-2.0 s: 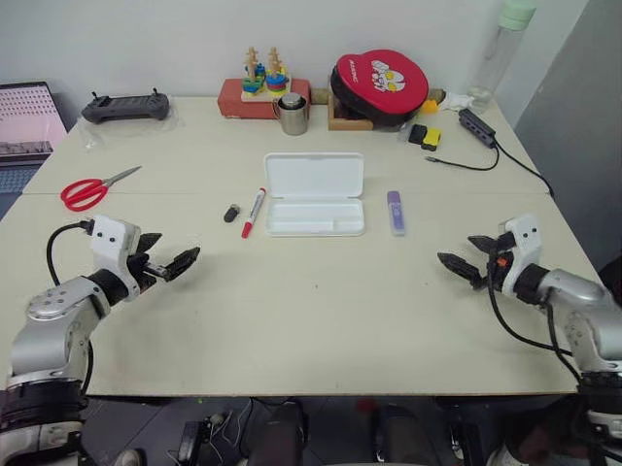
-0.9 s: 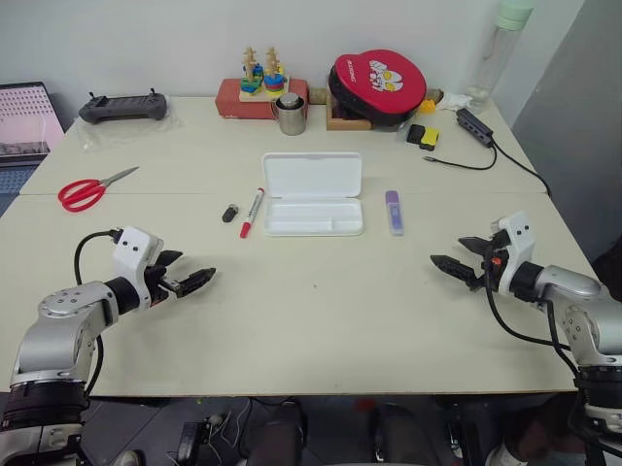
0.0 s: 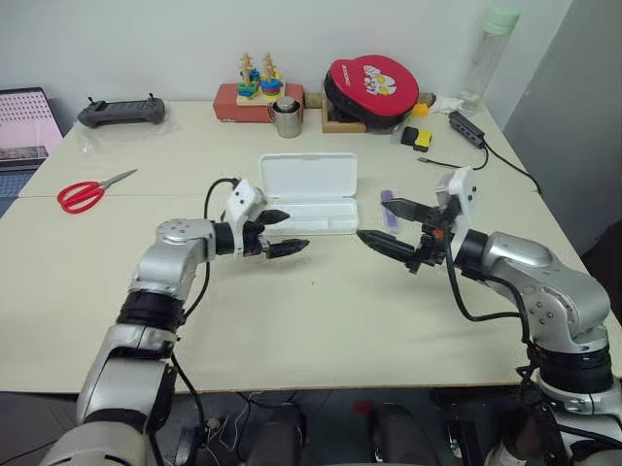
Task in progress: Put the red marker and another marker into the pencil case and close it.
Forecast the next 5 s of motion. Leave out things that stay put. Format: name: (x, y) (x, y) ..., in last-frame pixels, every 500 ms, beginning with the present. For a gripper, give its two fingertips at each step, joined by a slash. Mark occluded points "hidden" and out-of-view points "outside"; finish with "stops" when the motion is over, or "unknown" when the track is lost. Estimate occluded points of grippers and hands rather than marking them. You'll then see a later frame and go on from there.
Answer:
white plastic pencil case: (308, 194) (308, 194) (306, 199) (305, 204) (305, 231) (304, 231) (302, 233) (308, 233) (314, 233) stops
red and white marker: hidden (248, 213) (248, 213) (248, 213) (248, 213) (247, 213) (243, 215) (246, 214) (250, 214) (248, 207) (250, 122)
left gripper: (291, 216)/(310, 242) (311, 227)/(325, 253) (317, 234)/(322, 245) (319, 238)/(324, 244) (311, 268)/(314, 277) (301, 259)/(309, 275) (247, 222)/(271, 242) (241, 224)/(266, 237) (236, 226)/(260, 232) (240, 221)/(251, 224) (239, 149)/(245, 153)
right gripper: (381, 202)/(356, 231) (380, 196)/(351, 226) (392, 191)/(360, 220) (395, 200)/(363, 228) (401, 204)/(372, 234) (397, 202)/(368, 232) (387, 185)/(359, 214) (372, 180)/(345, 211) (358, 176)/(331, 209) (360, 172)/(333, 205) (378, 166)/(353, 202)

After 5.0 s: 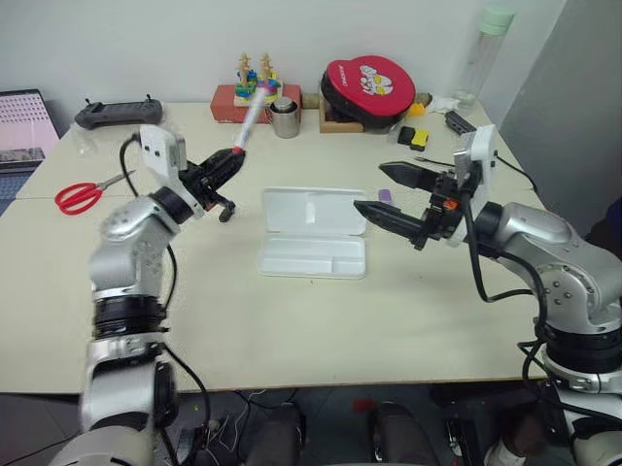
white plastic pencil case: (314, 233) (314, 233) (314, 233) (308, 233) (307, 233) (303, 233) stops
red and white marker: (250, 122) (315, 241) (320, 246) (316, 246) (315, 248) (312, 246) stops
purple highlighter marker: (387, 210) (387, 210) (387, 210) (382, 209) (381, 209) (385, 185) (354, 171) (321, 217) (288, 264) stops
left gripper: (239, 149)/(245, 153) (294, 236)/(295, 243) (301, 232)/(302, 254) (347, 198)/(365, 231) (353, 180)/(383, 207) (339, 171)/(369, 200) (285, 182)/(316, 211) (244, 205)/(277, 229) (202, 227)/(238, 248) (217, 216)/(242, 226) (222, 213)/(243, 219)
right gripper: (378, 166)/(353, 202) (386, 180)/(360, 217) (389, 190)/(360, 226) (403, 215)/(377, 221) (393, 221)/(372, 222) (397, 200)/(385, 204) (370, 181)/(359, 191) (335, 210)/(327, 231) (300, 240)/(295, 270) (287, 165)/(266, 205) (289, 134)/(261, 177)

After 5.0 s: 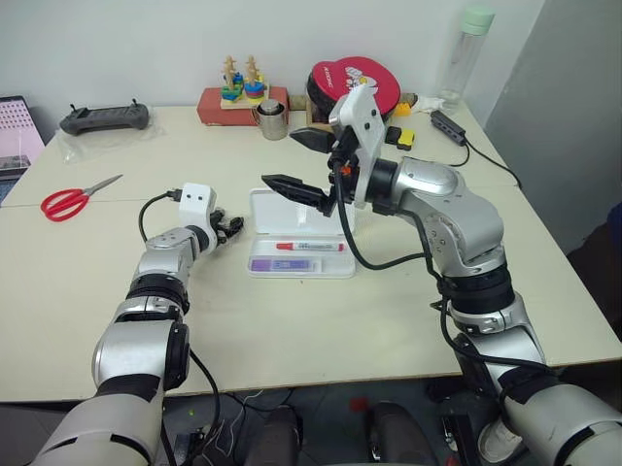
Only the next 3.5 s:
small black eraser-like item: (216, 217) (220, 217) (275, 150) (337, 266) (340, 266) (337, 265) (332, 266) (327, 267)
left gripper: (222, 213)/(243, 219) (218, 216)/(227, 217) (277, 148)/(283, 153) (341, 263)/(344, 270) (349, 259)/(351, 270) (341, 221)/(355, 254) (287, 210)/(311, 233) (233, 198)/(267, 211)
right gripper: (289, 134)/(261, 177) (298, 134)/(270, 176) (339, 144)/(317, 186) (381, 197)/(362, 237) (383, 204)/(362, 243) (382, 183)/(359, 218) (355, 186)/(346, 206) (328, 189)/(332, 193)

